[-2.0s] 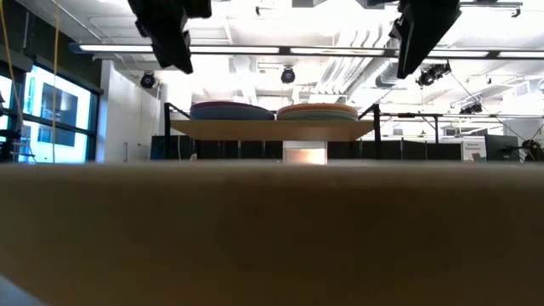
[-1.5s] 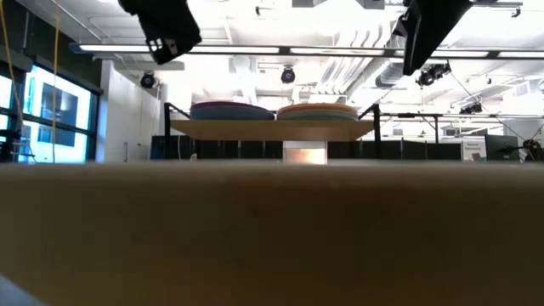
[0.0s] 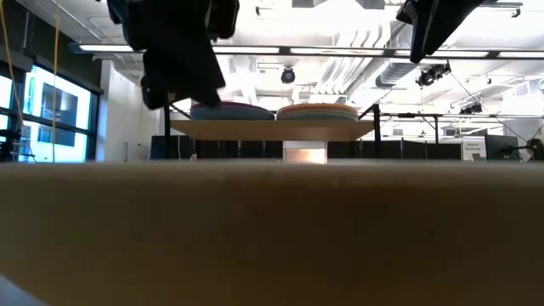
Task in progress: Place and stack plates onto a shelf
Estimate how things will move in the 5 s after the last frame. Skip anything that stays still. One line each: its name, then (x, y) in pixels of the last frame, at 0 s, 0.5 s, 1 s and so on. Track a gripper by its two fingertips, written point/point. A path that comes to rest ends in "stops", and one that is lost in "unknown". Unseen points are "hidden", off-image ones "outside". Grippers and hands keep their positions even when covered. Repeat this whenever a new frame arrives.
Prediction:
beige plate: (298, 242) (298, 242) (298, 241) (285, 185) (261, 149) (240, 86) (241, 41) (244, 21) (237, 57) (233, 89) (231, 96)
robot's left gripper: (217, 103)/(219, 88) (211, 146)/(213, 131) (205, 179)/(207, 168) (191, 218)/(193, 209) (198, 208)/(199, 204) (213, 156)/(213, 156) (229, 79)/(229, 79) (219, 43)/(219, 43) (205, 61)/(205, 61) (202, 94)/(202, 94) (199, 95)/(199, 95)
robot's right gripper: (426, 54)/(416, 61) (429, 53)/(419, 60) (430, 53)/(419, 60) (430, 53)/(419, 60) (430, 53)/(419, 60) (413, 56)/(404, 60) (381, 71)/(375, 72) (362, 78)/(360, 81) (355, 78)/(359, 82) stops

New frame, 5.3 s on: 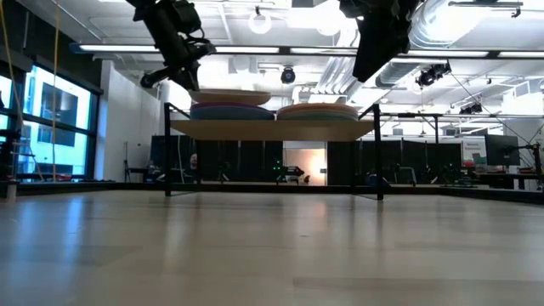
robot's left gripper: (197, 96)/(197, 96) (202, 103)/(202, 103) (198, 105)/(200, 104) (199, 104)/(203, 103) (199, 103)/(204, 100) (194, 102)/(199, 99) (180, 103)/(185, 101) (181, 107)/(186, 105) (185, 111)/(190, 109) (181, 97)/(186, 96) (180, 62)/(184, 59)
robot's right gripper: (355, 77)/(359, 81) (355, 77)/(359, 81) (355, 77)/(360, 81) (358, 78)/(362, 82) (359, 78)/(363, 82) (359, 79)/(363, 82) (360, 79)/(364, 82) (359, 79)/(364, 82) (359, 79)/(364, 82) (375, 83)/(378, 87) (438, 71)/(428, 80)

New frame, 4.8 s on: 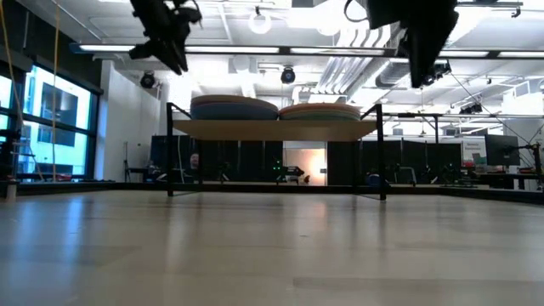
robot's left gripper: (180, 75)/(184, 72) (185, 47)/(188, 43) (186, 31)/(188, 25) (186, 28)/(188, 22) stops
robot's right gripper: (416, 80)/(414, 87) (475, 55)/(458, 66) outside/(515, 89) outside/(528, 104) outside outside outside outside outside outside (483, 99)/(483, 99)

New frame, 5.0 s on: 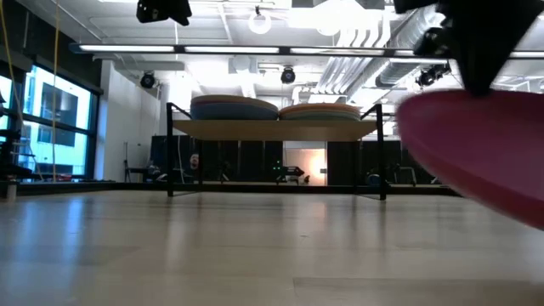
pink plate: (514, 160) (489, 161) (455, 142) (421, 124) (395, 126) (372, 141) (362, 163) (371, 195) (369, 196) (367, 197) (366, 199)
robot's left gripper: (186, 25)/(188, 19) (186, 26)/(188, 19) (186, 26)/(188, 20) (187, 26)/(187, 20) (173, 52)/(173, 41) (211, 57)/(214, 44) (233, 61)/(236, 47) (232, 63)/(235, 48) (231, 60)/(233, 45) (230, 60)/(233, 45) (223, 62)/(225, 46)
robot's right gripper: (483, 99)/(483, 99) (446, 91)/(446, 91) (414, 64)/(414, 64) (397, 57)/(397, 57) (386, 54)/(386, 54) (352, 49)/(352, 49) (348, 46)/(348, 46) (369, 44)/(369, 44) (402, 90)/(407, 96) (413, 132)/(420, 133) (411, 161)/(417, 158)

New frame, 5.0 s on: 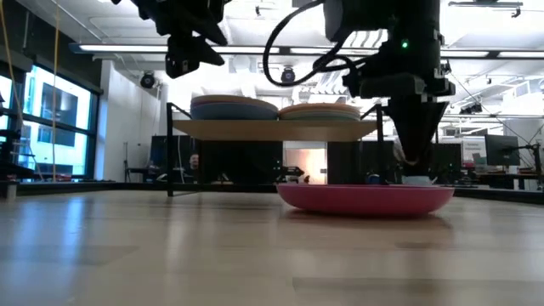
pink plate: (366, 199) (366, 199) (366, 199) (368, 198) (371, 196) (368, 188) (351, 159) (329, 123) (306, 87) (298, 86) (292, 83)
robot's left gripper: (223, 62)/(225, 46) (217, 68)/(219, 52) (218, 69)/(221, 54) (218, 69)/(221, 54) (218, 69)/(220, 54) (217, 70)/(219, 55) (223, 66)/(226, 50) (224, 69)/(230, 53) (239, 81)/(246, 66) (241, 80)/(248, 66) (240, 83)/(241, 82)
robot's right gripper: (411, 161)/(417, 158) (423, 136)/(432, 141) (419, 171)/(430, 173) (410, 199)/(421, 199) (416, 204)/(417, 204) (405, 174)/(406, 174) (391, 140)/(391, 140) (365, 105)/(365, 105) (355, 94)/(355, 94) (347, 88)/(347, 88) (344, 84)/(344, 84)

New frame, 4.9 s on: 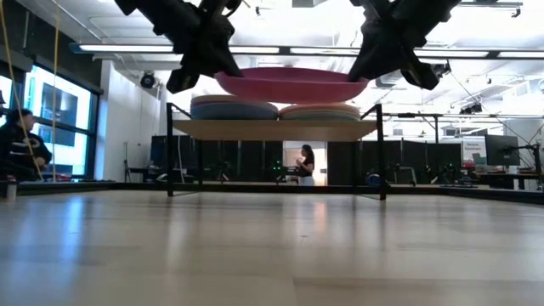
pink plate: (292, 86) (292, 72) (287, 60) (264, 56) (241, 52) (236, 84) (235, 94) (235, 97) stops
robot's left gripper: (241, 81)/(242, 79) (238, 84)/(239, 83) (239, 81)/(239, 80) (229, 58)/(229, 57) (206, 59)/(206, 59) (204, 90)/(204, 89) (201, 97)/(202, 97) (197, 100)/(200, 99) (199, 99)/(204, 96) (202, 96)/(208, 90) (191, 102)/(198, 96)
robot's right gripper: (346, 86)/(346, 86) (341, 80)/(342, 81) (333, 52)/(340, 66) (351, 21)/(357, 35) (356, 32)/(362, 45) (356, 39)/(364, 51) (356, 39)/(363, 51) (356, 39)/(363, 51) (359, 42)/(366, 53) stops

